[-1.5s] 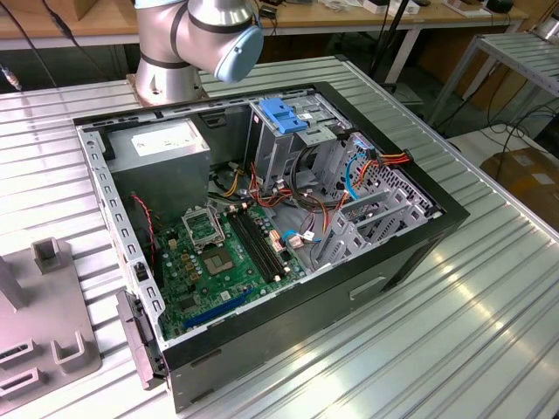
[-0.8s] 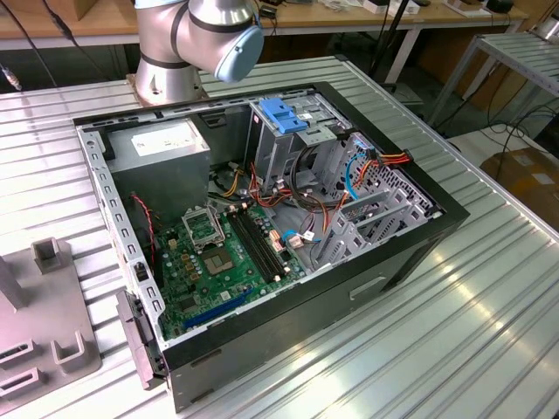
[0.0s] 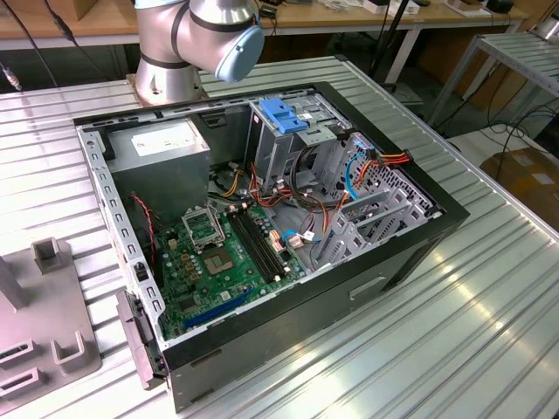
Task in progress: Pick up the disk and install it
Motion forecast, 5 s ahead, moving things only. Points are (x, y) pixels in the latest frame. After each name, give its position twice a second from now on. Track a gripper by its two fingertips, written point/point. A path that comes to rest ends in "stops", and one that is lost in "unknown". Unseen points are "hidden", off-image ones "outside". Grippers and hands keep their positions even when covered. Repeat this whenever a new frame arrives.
hard disk in blue caddy: hidden hidden hidden hidden (0, 135) (1, 129) (3, 119) (4, 110) (4, 101) (4, 93) (4, 84)

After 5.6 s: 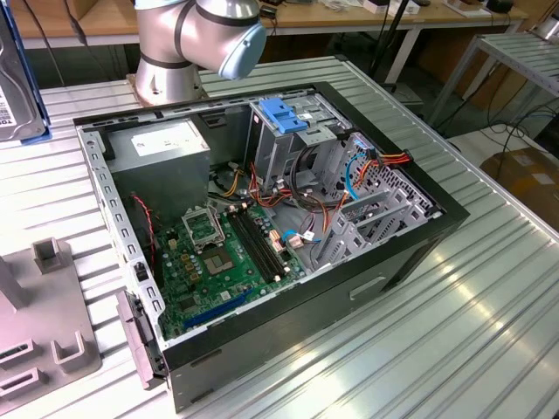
hard disk in blue caddy: (4, 74) (4, 69) (4, 64) (4, 61) (4, 59) (5, 58) (5, 57) (9, 56) (15, 55) (21, 54) (29, 53)

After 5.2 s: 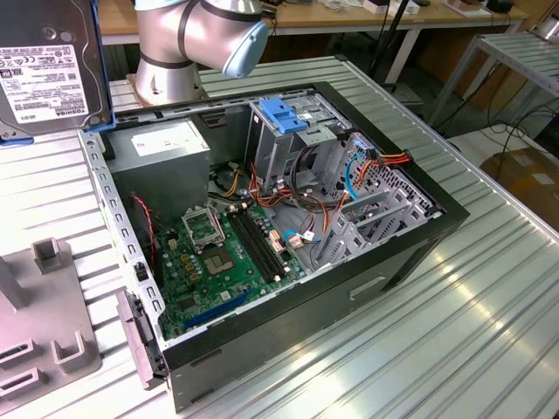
hard disk in blue caddy: (31, 53) (38, 53) (45, 52) (52, 51) (59, 50) (71, 49) (86, 48) (95, 47) (103, 46) (112, 45) (120, 44)
gripper: outside outside outside/(0, 36) (9, 19)/(13, 35) (18, 18)/(23, 35) (33, 17)/(39, 33) (49, 17)/(55, 32) (59, 16)/(65, 32) (69, 16)/(75, 31) (76, 15)/(83, 30) (87, 15)/(94, 30)

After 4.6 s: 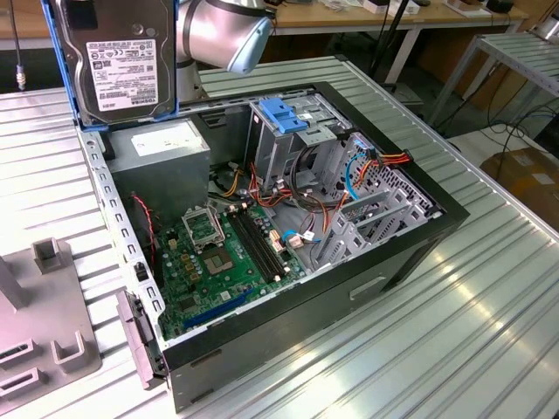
hard disk in blue caddy: (114, 44) (121, 44) (129, 43) (139, 43) (147, 42) (155, 42) (162, 41) (170, 40) (179, 40) (188, 41) (189, 42)
gripper: (77, 15)/(84, 30) (89, 15)/(96, 30) (96, 14)/(104, 29) (107, 14)/(116, 28) (114, 14)/(123, 28) (123, 13)/(131, 27) (130, 13)/(139, 27) (140, 13)/(149, 26) (152, 13)/(161, 26) (158, 14)/(168, 28) (158, 14)/(168, 28)

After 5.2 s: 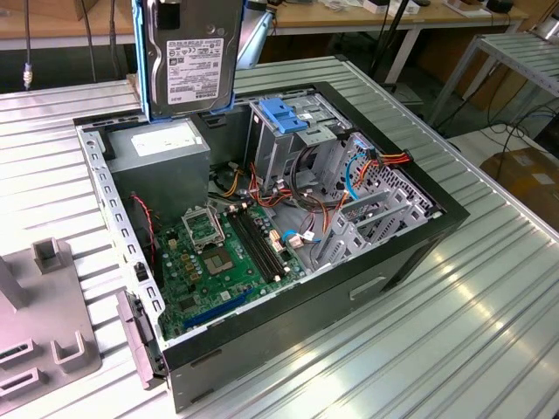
hard disk in blue caddy: (190, 42) (191, 43) (192, 44) (193, 45) (194, 47) (195, 48) (196, 50) (197, 51) (199, 53) (201, 55) (202, 56)
gripper: (159, 15)/(168, 28) (160, 16)/(169, 30) (160, 17)/(170, 31) (161, 18)/(171, 32) (162, 19)/(172, 33) (163, 20)/(173, 34) (164, 21)/(174, 35) (165, 23)/(175, 37) (166, 24)/(176, 38) stops

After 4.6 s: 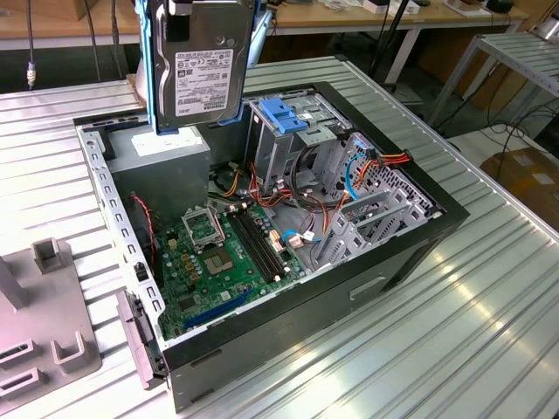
hard disk in blue caddy: (201, 55) (202, 57) (203, 58) (203, 58) (204, 60) (206, 62) (207, 64) (210, 66) (214, 71) (219, 75) (224, 79)
gripper: (168, 26)/(178, 41) (169, 28)/(179, 42) (169, 28)/(180, 43) (170, 29)/(180, 43) (171, 30)/(181, 45) (172, 32)/(183, 47) (174, 34)/(184, 49) (175, 35)/(186, 50) (176, 37)/(187, 52) (180, 41)/(191, 57) (193, 49)/(205, 65)

